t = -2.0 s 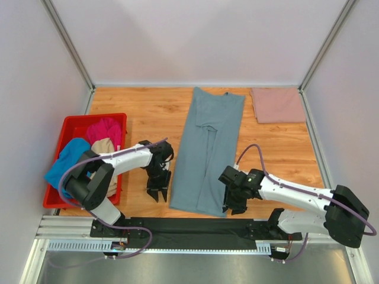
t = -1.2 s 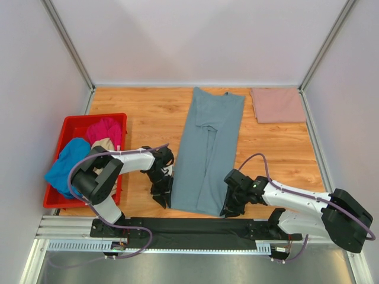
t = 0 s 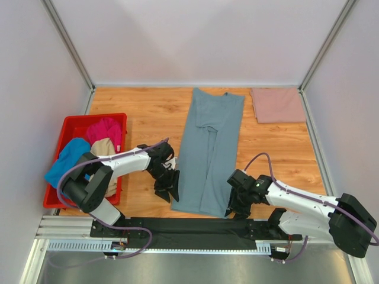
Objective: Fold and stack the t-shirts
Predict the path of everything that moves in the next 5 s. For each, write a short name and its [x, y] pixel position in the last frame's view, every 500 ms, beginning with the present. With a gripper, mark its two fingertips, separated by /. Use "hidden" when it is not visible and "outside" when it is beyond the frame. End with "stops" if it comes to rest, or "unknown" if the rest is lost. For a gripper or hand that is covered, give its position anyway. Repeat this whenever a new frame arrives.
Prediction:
grey-blue t-shirt: [208, 153] [208, 153] [209, 154] [211, 147] [213, 134] [214, 128] [214, 125] [214, 124] [213, 124] [212, 126] [210, 128]
robot's left gripper: [170, 202]/[178, 201] [172, 206]/[173, 206] [172, 208]/[172, 208] [178, 189]/[178, 189] [189, 145]/[189, 145] [189, 123]/[189, 123] [191, 122]/[191, 122] [181, 126]/[184, 124] [185, 148]/[189, 146] [184, 149]/[188, 148] [185, 157]/[185, 157]
robot's right gripper: [226, 216]/[233, 219] [228, 217]/[228, 217] [232, 217]/[232, 217] [234, 202]/[234, 202] [239, 150]/[239, 150] [241, 127]/[241, 127] [241, 124]/[241, 124] [237, 120]/[244, 124] [237, 143]/[244, 147] [234, 151]/[240, 154] [236, 153]/[236, 153]

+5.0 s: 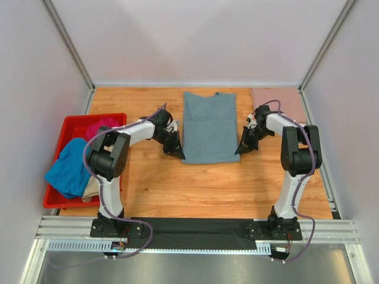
grey-blue t-shirt: [210, 128] [213, 134] [214, 135] [214, 136] [214, 136] [214, 136] [214, 136] [215, 136] stops
robot's left gripper: [184, 158]/[184, 158] [182, 163]/[183, 163] [179, 166]/[182, 164] [180, 166]/[180, 166] [176, 164]/[181, 163] [180, 167]/[186, 164] [181, 169]/[184, 168] stops
robot's right gripper: [236, 154]/[236, 154] [238, 163]/[238, 163] [238, 162]/[241, 164] [237, 173]/[239, 175] [236, 170]/[243, 174] [234, 169]/[241, 175] [235, 173]/[239, 177] [238, 176]/[238, 176] [240, 177]/[242, 178] [237, 174]/[242, 178] [239, 175]/[240, 176]

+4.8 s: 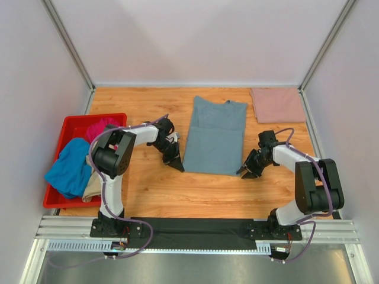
grey-blue t-shirt: [216, 138] [217, 139] [218, 141] [219, 135] [219, 127] [220, 120] [221, 120] [221, 120] [221, 123] [213, 136] [205, 147]
robot's left gripper: [183, 171]/[183, 171] [183, 171]/[183, 171] [181, 163]/[181, 163] [185, 137]/[185, 137] [191, 108]/[191, 108] [200, 95]/[200, 95] [193, 97]/[199, 87] [183, 107]/[191, 101] [196, 129]/[198, 128] [186, 151]/[186, 151] [172, 138]/[180, 134]
robot's right gripper: [238, 173]/[242, 177] [241, 175]/[241, 175] [246, 177]/[246, 177] [250, 154]/[250, 154] [251, 124]/[251, 124] [255, 110]/[255, 110] [255, 106]/[257, 107] [250, 112]/[257, 119] [243, 136]/[248, 140] [238, 153]/[240, 154] [236, 146]/[244, 149]

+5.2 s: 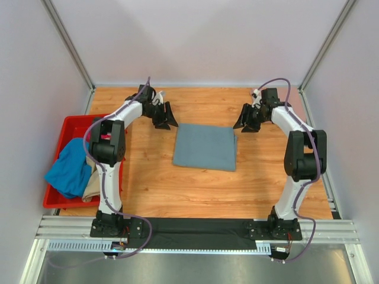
grey-blue t-shirt: [205, 147] [205, 146] [205, 146] [206, 141] [210, 139] [215, 141] [214, 144] [214, 144] [208, 148] [205, 146] [205, 146]
robot's left gripper: [171, 129]/[178, 126] [177, 130]/[182, 128] [183, 124]/[183, 124] [187, 114]/[187, 114] [198, 112]/[198, 112] [181, 117]/[187, 116] [198, 144]/[204, 146] [175, 136]/[183, 136] [177, 157]/[177, 157] [169, 147]/[177, 145] [178, 138]/[183, 136]
robot's right gripper: [234, 128]/[241, 131] [228, 131]/[234, 134] [229, 131]/[229, 131] [231, 124]/[231, 124] [241, 135]/[241, 135] [246, 134]/[246, 134] [244, 140]/[249, 146] [237, 146]/[246, 155] [235, 149]/[236, 151] [228, 135]/[234, 138] [234, 139]/[237, 141]

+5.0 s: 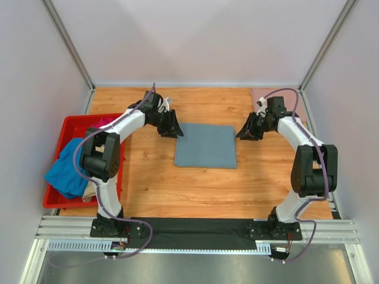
grey-blue t-shirt: [205, 146] [205, 146] [205, 146] [205, 146] [205, 146] [205, 146] [205, 146] [221, 129] [247, 113] [264, 106] [268, 106]
robot's left gripper: [178, 137]/[183, 135] [176, 148]/[182, 146] [170, 154]/[176, 152] [168, 159]/[175, 157] [167, 160]/[173, 159] [167, 161]/[173, 159] [166, 162]/[173, 160] [165, 161]/[171, 159] [162, 171]/[168, 169] [170, 182]/[178, 181] [172, 172]/[180, 171]
robot's right gripper: [236, 137]/[239, 139] [227, 154]/[232, 158] [230, 131]/[240, 136] [225, 132]/[231, 135] [225, 127]/[232, 132] [226, 137]/[233, 141] [226, 141]/[228, 142] [236, 123]/[236, 123] [258, 105]/[258, 105] [291, 88]/[301, 90] [284, 104]/[300, 107]

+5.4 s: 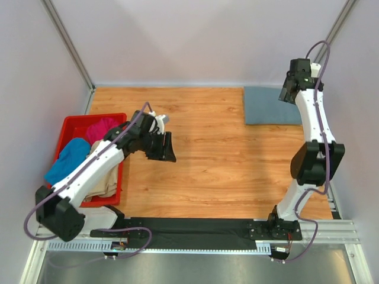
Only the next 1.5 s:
robot's left gripper: [167, 160]/[176, 160] [154, 146]/[170, 150] [152, 154]/[167, 155] [157, 147]/[172, 147]
robot's right gripper: [289, 101]/[308, 107] [252, 128]/[271, 139] [251, 138]/[270, 149] [250, 135]/[270, 144]

